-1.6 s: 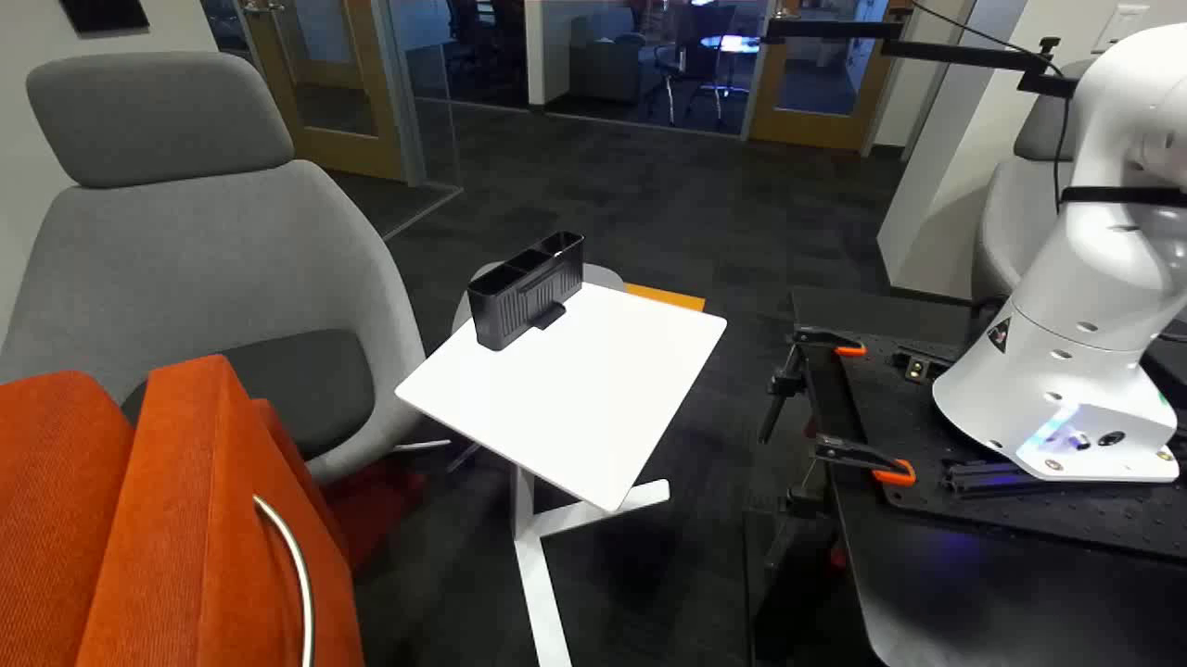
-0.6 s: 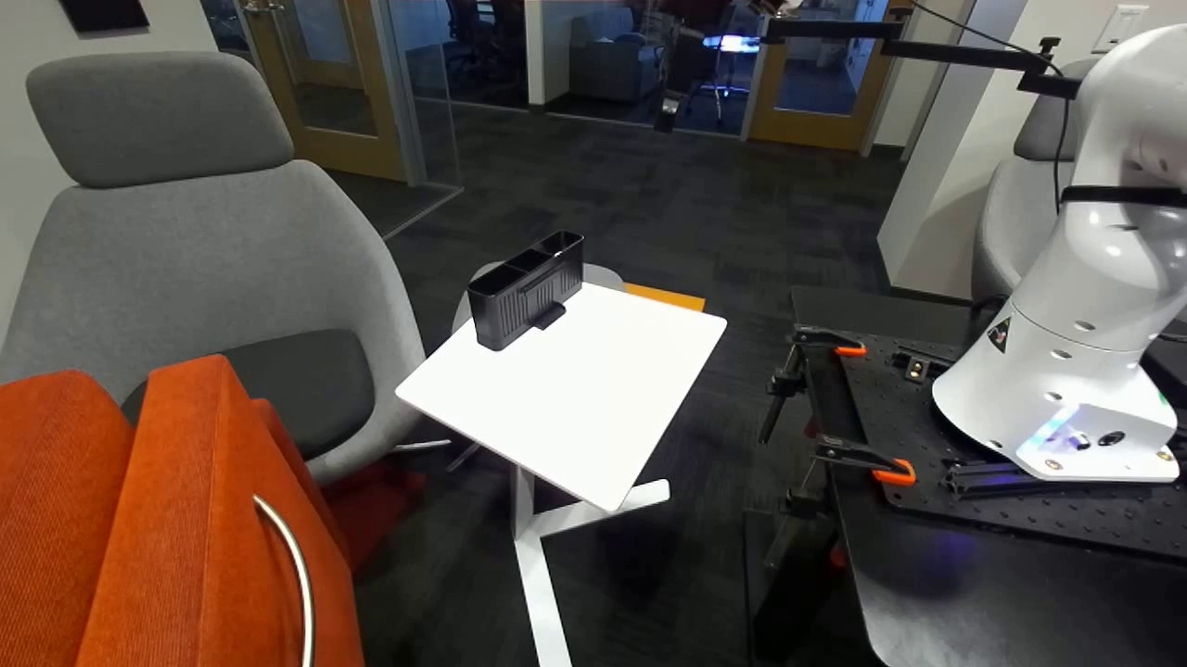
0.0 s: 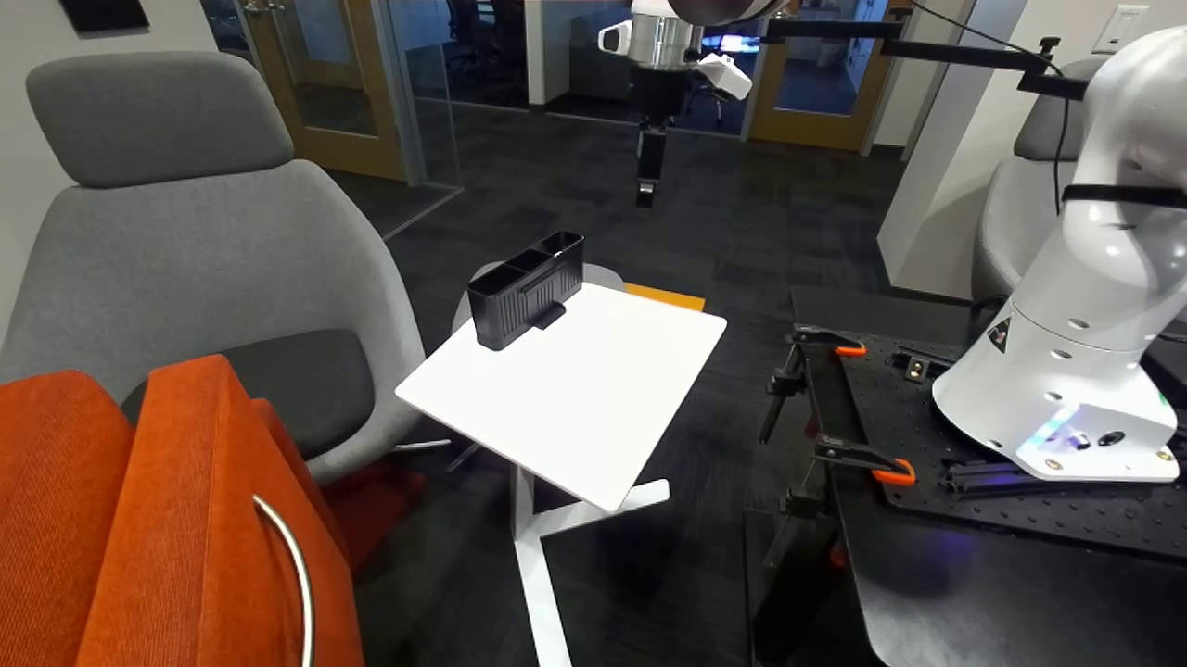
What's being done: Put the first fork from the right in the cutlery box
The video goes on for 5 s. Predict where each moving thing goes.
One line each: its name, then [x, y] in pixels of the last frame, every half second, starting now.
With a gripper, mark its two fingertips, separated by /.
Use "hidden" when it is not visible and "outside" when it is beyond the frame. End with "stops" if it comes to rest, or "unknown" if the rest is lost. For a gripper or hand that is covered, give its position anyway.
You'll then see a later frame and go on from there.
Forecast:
white plastic fork: [618, 333] [618, 333] [618, 333] [618, 333] [618, 333] [618, 333] [618, 333] [618, 333] [618, 333] [625, 314] [636, 282]
gripper: [641, 183]/[642, 205] [635, 188]/[643, 213] [642, 241]/[661, 267] [637, 268]/[657, 297] [636, 272]/[658, 301] [629, 284]/[653, 314] [619, 299]/[643, 329] [613, 308]/[632, 335] [616, 322]/[623, 333] [622, 322]/[625, 326] [632, 280]/[634, 284]

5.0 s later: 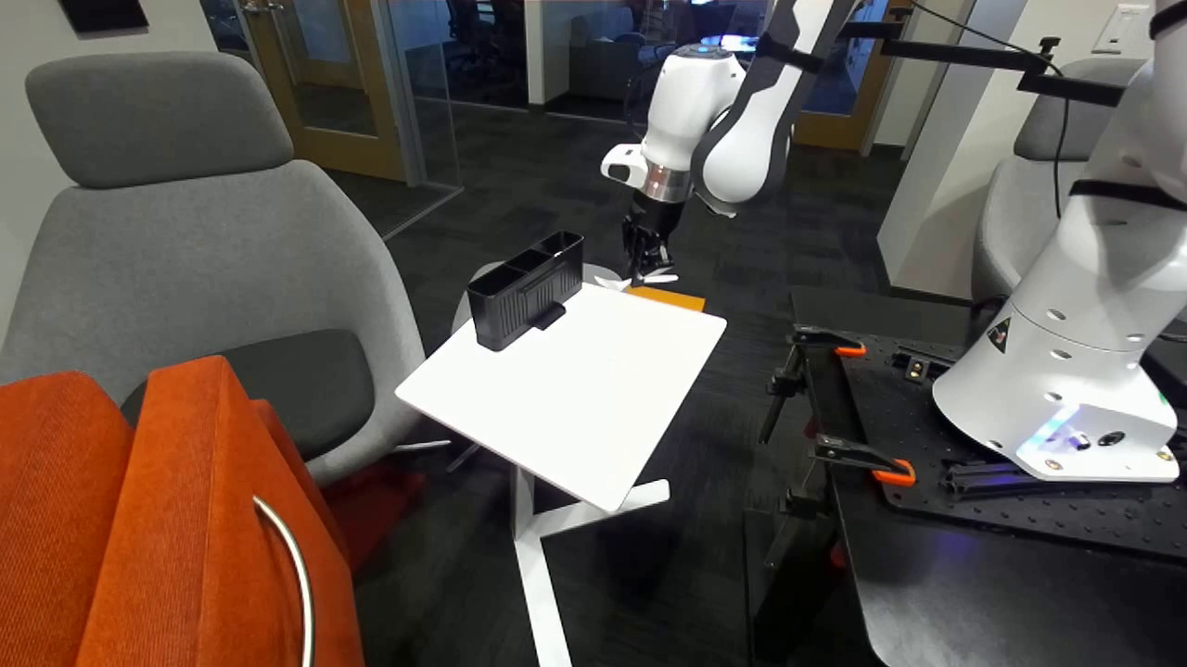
white plastic fork: [636, 282] [611, 263] [585, 245] [560, 229] [543, 223] [527, 220] [506, 209] [497, 217] [497, 240] [497, 263] [488, 300]
gripper: [632, 280]/[634, 284] [622, 260]/[625, 264] [600, 255]/[602, 259] [557, 223]/[560, 226] [535, 224]/[539, 226] [529, 228]/[533, 230] [504, 214]/[509, 216] [484, 221]/[489, 224] [477, 251]/[481, 253] [491, 258]/[495, 260] [485, 254]/[510, 264]

